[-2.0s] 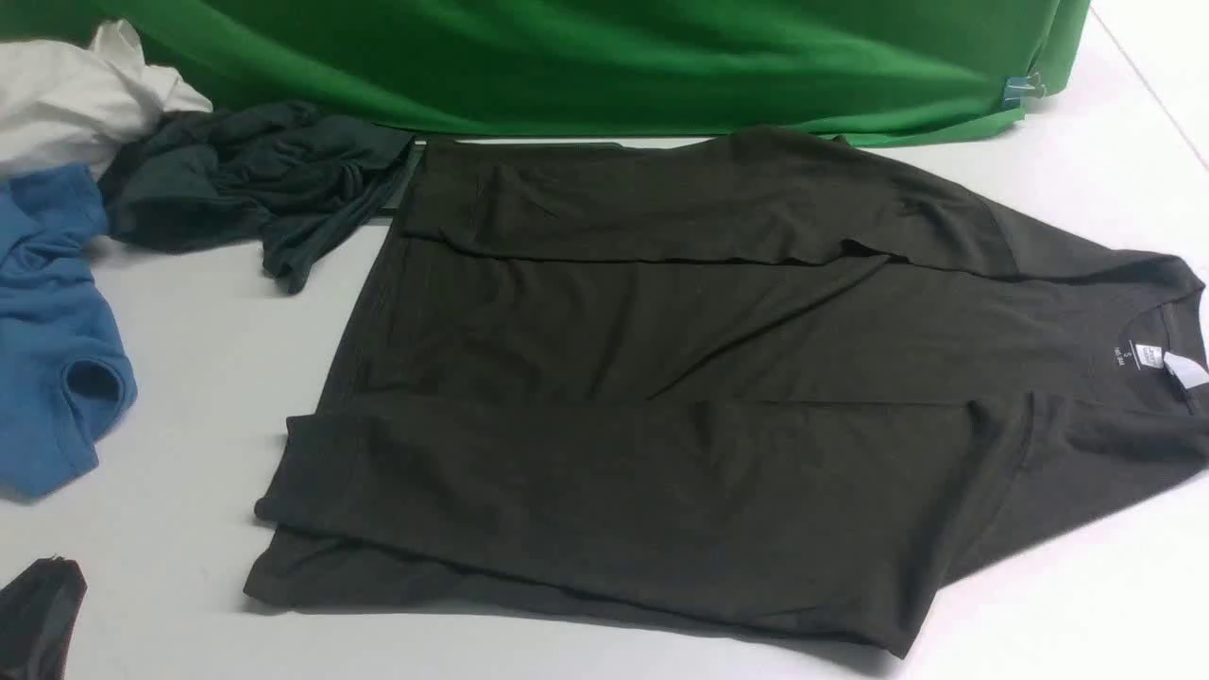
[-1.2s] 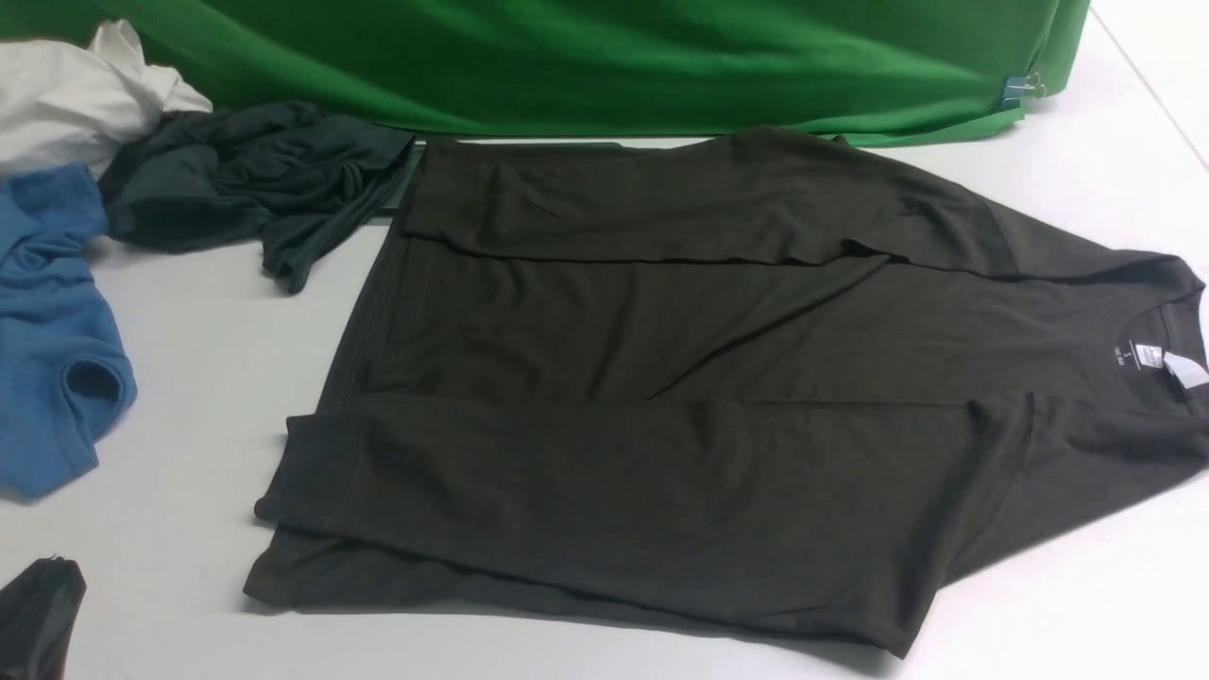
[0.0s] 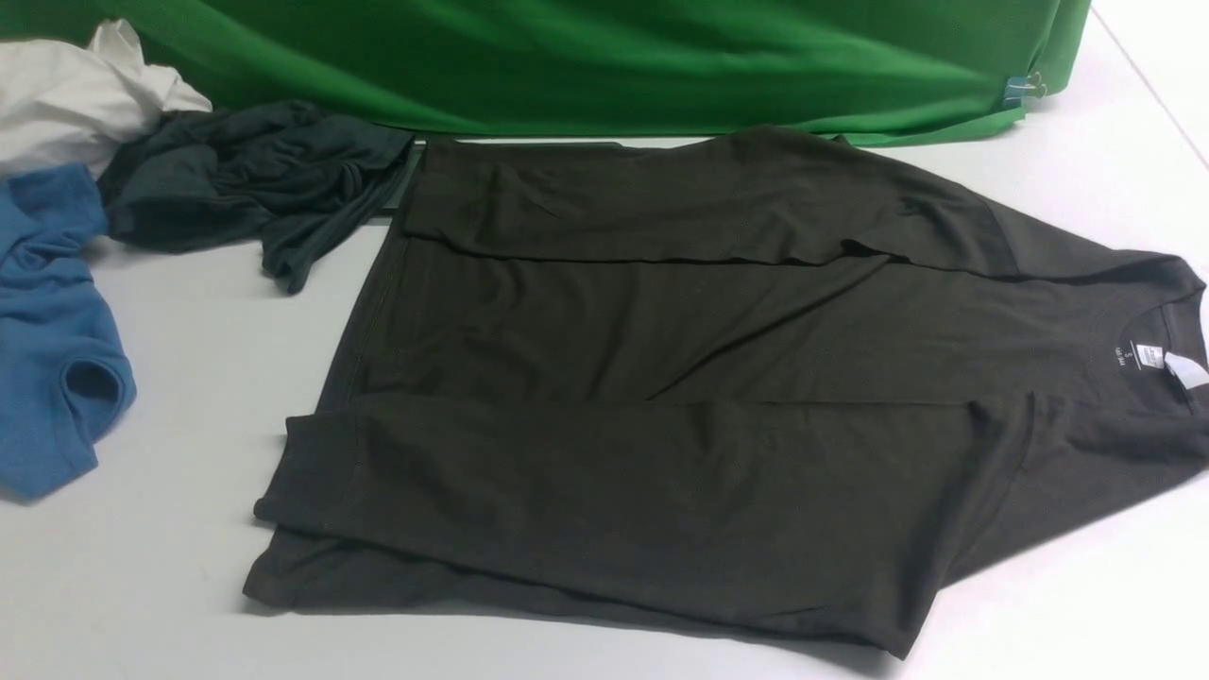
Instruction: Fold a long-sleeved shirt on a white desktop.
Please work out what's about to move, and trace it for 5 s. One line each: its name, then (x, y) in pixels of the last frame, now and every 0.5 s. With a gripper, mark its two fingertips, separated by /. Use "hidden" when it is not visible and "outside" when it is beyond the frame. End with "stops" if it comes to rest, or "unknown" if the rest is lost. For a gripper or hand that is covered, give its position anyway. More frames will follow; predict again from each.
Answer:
robot's left gripper: outside outside (127, 301)/(136, 300) (232, 427)/(281, 436) (281, 379)/(313, 414) (305, 428)/(317, 440) (317, 419)/(319, 421) (322, 340)/(324, 342) (333, 238)/(335, 240) (348, 254)/(356, 257) (346, 210)/(402, 195)
robot's right gripper: outside outside outside (1171, 202)/outside (1170, 216)/outside (1169, 218)/outside (1170, 218)/outside (1170, 218)/outside (1171, 214)/outside (1162, 223)/(1207, 206) (1126, 213)/(1168, 199)

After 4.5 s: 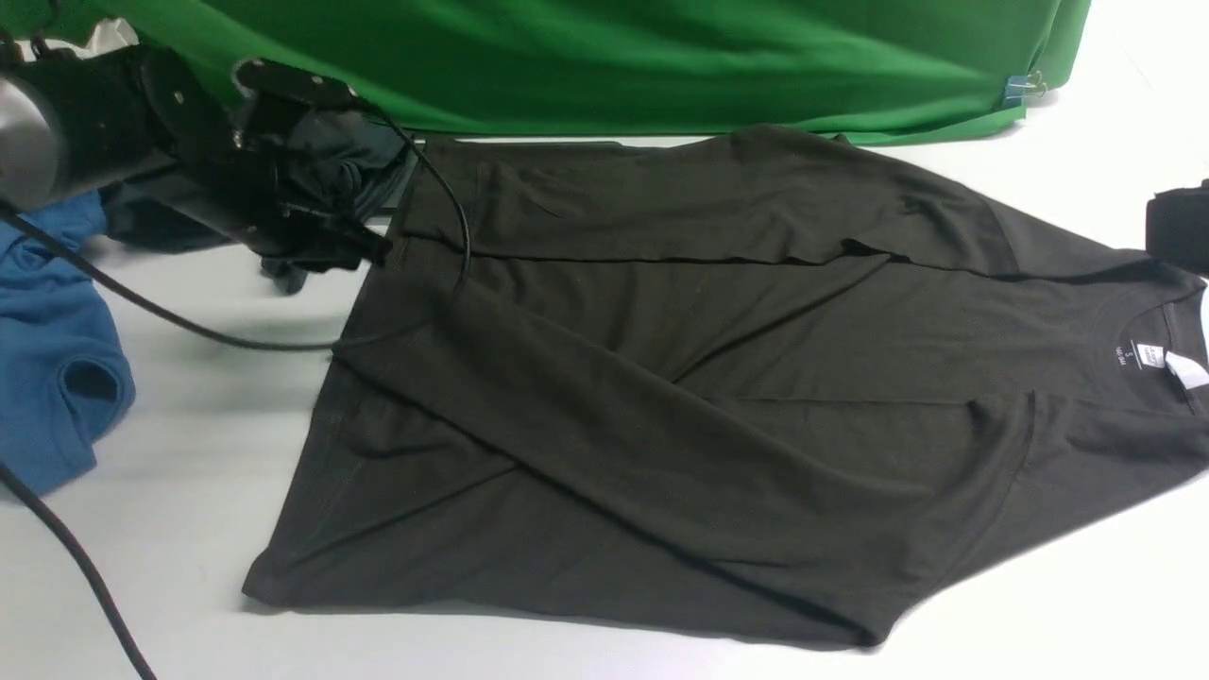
robot's left gripper: (348, 254)/(356, 257) (346, 210)/(402, 195) (402, 236)/(451, 212) (421, 203)/(428, 200) (391, 215)/(409, 206) (407, 222)/(433, 212) (418, 194)/(421, 193) (410, 163)/(413, 162) (365, 229)/(369, 228) (273, 283)/(332, 281) (209, 589)/(300, 565)
robot's right gripper: (1162, 223)/(1207, 206) (1126, 213)/(1168, 199) (1098, 227)/(1139, 215) (1098, 226)/(1139, 215) (1098, 226)/(1139, 215) (1098, 226)/(1139, 216) (1098, 227)/(1139, 216) (1097, 231)/(1138, 220) (1096, 293)/(1136, 280) (1097, 297)/(1137, 281) (1050, 337)/(1087, 311)

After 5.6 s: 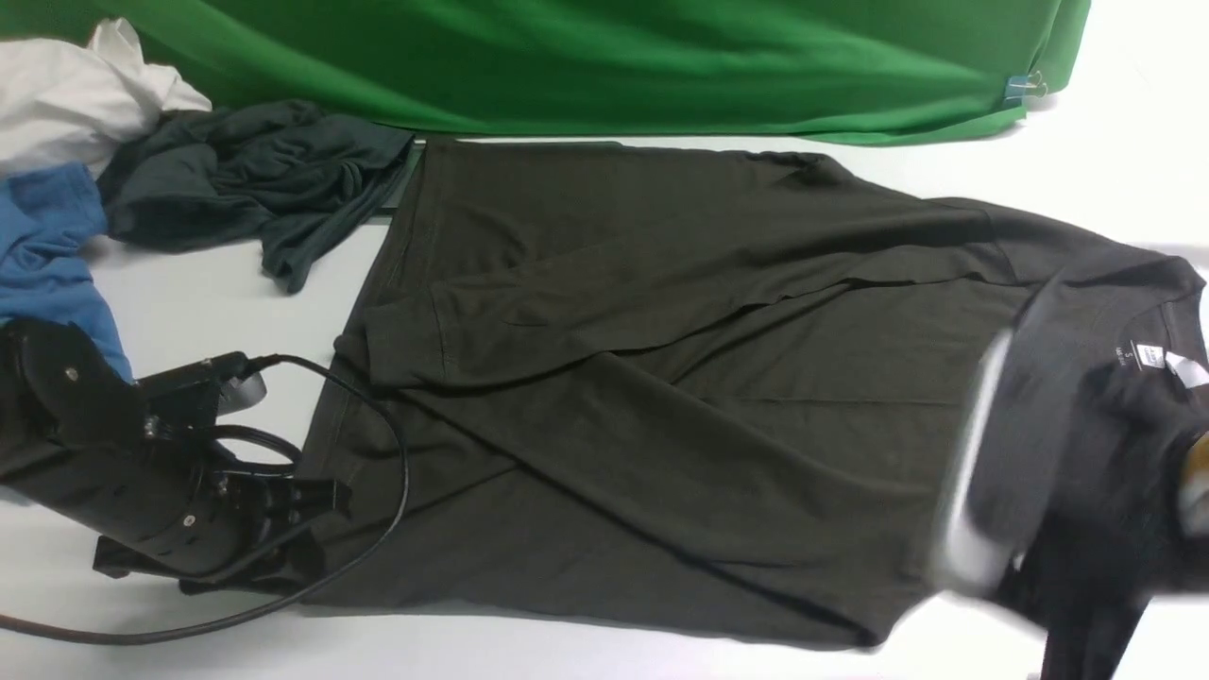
black long-sleeved shirt: (712, 395) (714, 397) (715, 413) (717, 438) (706, 415) (692, 367) (703, 342) (703, 342) (703, 342) (703, 342) (694, 329)
robot's left gripper: (290, 575)/(318, 569) (271, 544)/(276, 542) (271, 548)/(276, 547) (199, 555)/(205, 554) (181, 503)/(187, 502) (256, 220)/(260, 219) (312, 215)/(343, 209) (164, 243)/(276, 236) (263, 407)/(347, 351) (262, 410)/(334, 359) (226, 375)/(235, 370)
robot's right gripper: (949, 572)/(967, 503) outside/(871, 608) (857, 644)/(856, 638) (914, 589)/(916, 583) (946, 473)/(948, 468) (865, 199)/(867, 196) (787, 212)/(827, 181) (943, 154)/(1015, 114) (919, 296)/(985, 264) (918, 278)/(984, 246) (1041, 218)/(1049, 215)

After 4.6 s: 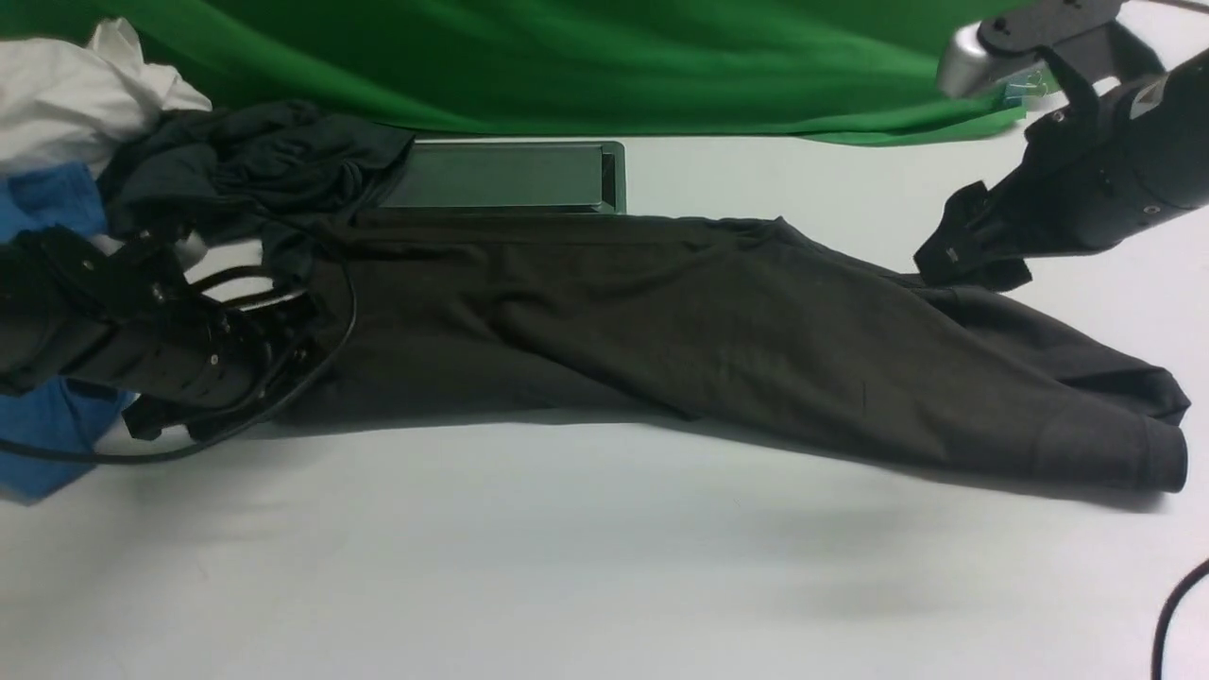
black long-sleeved shirt: (703, 342) (692, 325) (681, 309) (789, 366) (863, 408) (863, 408) (854, 405) (779, 346) (640, 266) (578, 238) (568, 245)
robot's left gripper: (270, 403)/(326, 368) (183, 356)/(192, 350) (280, 74)/(290, 68) (1032, 406)/(1044, 409) (995, 381)/(1099, 417) (614, 344)/(707, 342) (672, 410)/(725, 405) (625, 364)/(636, 362) (432, 275)/(442, 271) (375, 289)/(443, 277) (204, 182)/(310, 181)
robot's right gripper: (922, 269)/(989, 237) (1071, 203)/(1075, 201) (1107, 152)/(1115, 150) (1124, 140)/(1138, 135) (1125, 144)/(1148, 135) (1061, 257)/(1111, 239) (922, 376)/(964, 367) (935, 376)/(937, 376) (798, 164)/(805, 162) (833, 160)/(844, 155) (744, 289)/(757, 283)

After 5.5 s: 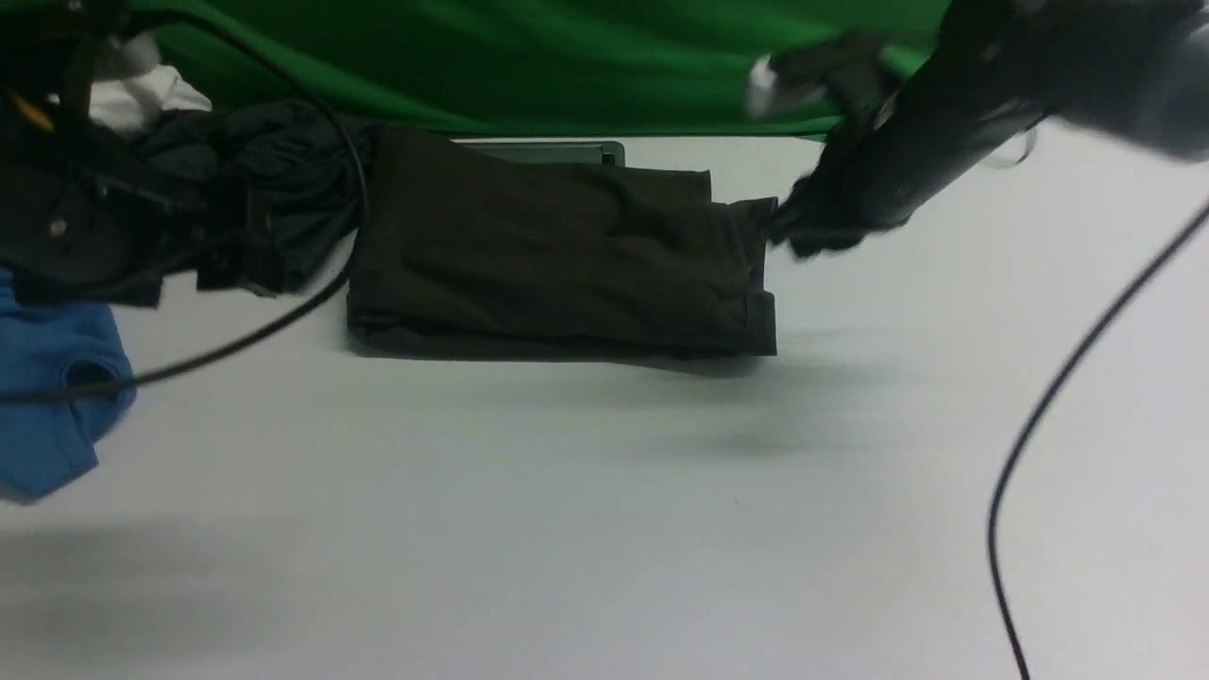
robot's left gripper: (163, 285)/(275, 277) (355, 307)/(379, 308) (133, 586)/(136, 587) (8, 678)/outside outside (56, 573)/(61, 574) (77, 578)/(81, 579) stops
robot's right gripper: (788, 246)/(806, 239) (1112, 27)/(1148, 13) outside outside outside outside outside outside outside outside outside

